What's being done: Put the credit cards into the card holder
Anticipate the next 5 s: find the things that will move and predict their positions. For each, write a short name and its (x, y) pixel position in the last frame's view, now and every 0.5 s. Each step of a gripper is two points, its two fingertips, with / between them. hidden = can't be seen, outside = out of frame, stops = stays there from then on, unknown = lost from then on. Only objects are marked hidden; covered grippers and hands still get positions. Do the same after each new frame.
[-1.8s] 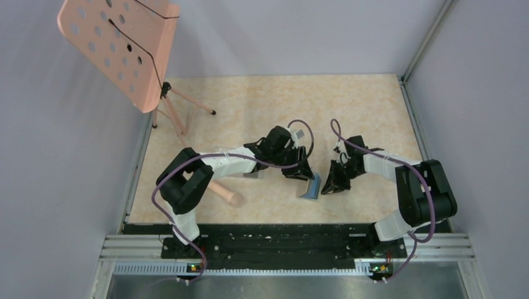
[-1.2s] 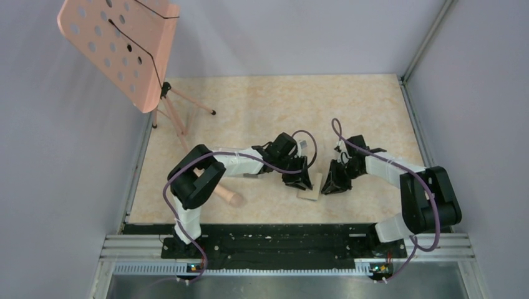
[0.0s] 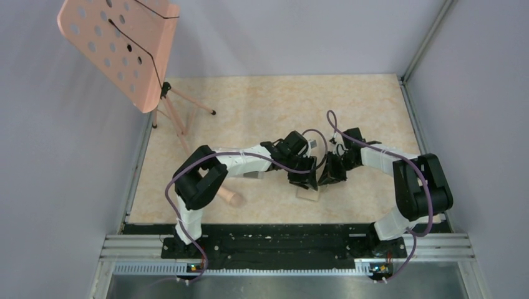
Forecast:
robot's left gripper: (308, 188)/(317, 189) (279, 165)/(301, 168) (276, 164)/(296, 167) (313, 179)/(326, 183) (322, 186)/(330, 188) (322, 187)/(322, 187) (313, 185)/(313, 185) (309, 187)/(309, 187) stops

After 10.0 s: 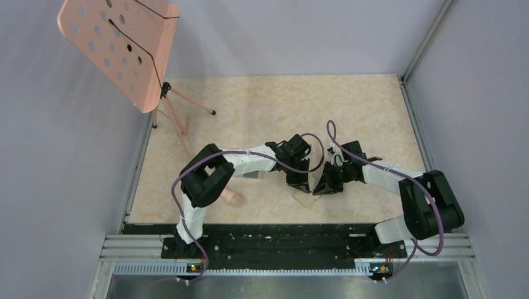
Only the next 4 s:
pink music stand: (132, 66) (132, 66) (132, 66) (132, 66) (132, 66) (132, 66) (127, 64) (121, 63) (116, 61)
robot's left gripper: (309, 192)/(309, 192) (309, 192)/(309, 192) (310, 193)/(310, 193) (295, 177)/(307, 177) (230, 145)/(248, 141) (188, 158)/(211, 154) (192, 146)/(214, 145) (181, 145)/(203, 142) (179, 146)/(201, 142)
robot's right gripper: (313, 193)/(314, 193) (315, 194)/(315, 194) (316, 193)/(318, 193) (313, 178)/(327, 182) (326, 156)/(348, 160) (351, 158)/(375, 163) (359, 145)/(383, 150) (357, 142)/(381, 146) (357, 142)/(381, 146)

